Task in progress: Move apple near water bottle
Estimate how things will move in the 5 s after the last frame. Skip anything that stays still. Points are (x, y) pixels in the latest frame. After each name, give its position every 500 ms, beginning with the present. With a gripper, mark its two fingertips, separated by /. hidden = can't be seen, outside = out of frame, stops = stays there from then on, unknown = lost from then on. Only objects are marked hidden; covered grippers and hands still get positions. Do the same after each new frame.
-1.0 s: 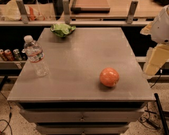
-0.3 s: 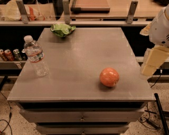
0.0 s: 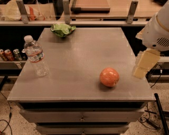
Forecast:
red apple: (109, 77) (109, 77) (109, 77) (109, 77) (109, 77) (111, 73) (111, 74) (111, 67) (109, 59) (104, 60) (89, 63)
robot gripper with yellow fingers: (137, 80)/(137, 37) (124, 82)/(130, 44) (112, 85)/(121, 51) (108, 87)/(116, 55) (107, 87)/(114, 58) (109, 83)/(113, 67) (109, 83)/(113, 68) (109, 77)/(113, 62) (108, 69)/(111, 54) (104, 70)/(106, 55) (89, 73)/(91, 58)

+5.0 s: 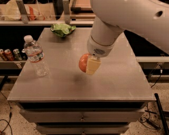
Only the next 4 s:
red apple: (89, 63) (74, 67) (62, 70) (58, 72) (55, 73) (54, 73) stops
robot gripper with yellow fingers: (89, 73)/(91, 58) (76, 77)/(76, 62) (65, 80)/(63, 64) (61, 81)/(59, 66) (58, 82)/(57, 67) (57, 82)/(56, 68) (57, 83)/(55, 68) (57, 84)/(56, 65) (58, 90)/(57, 59)

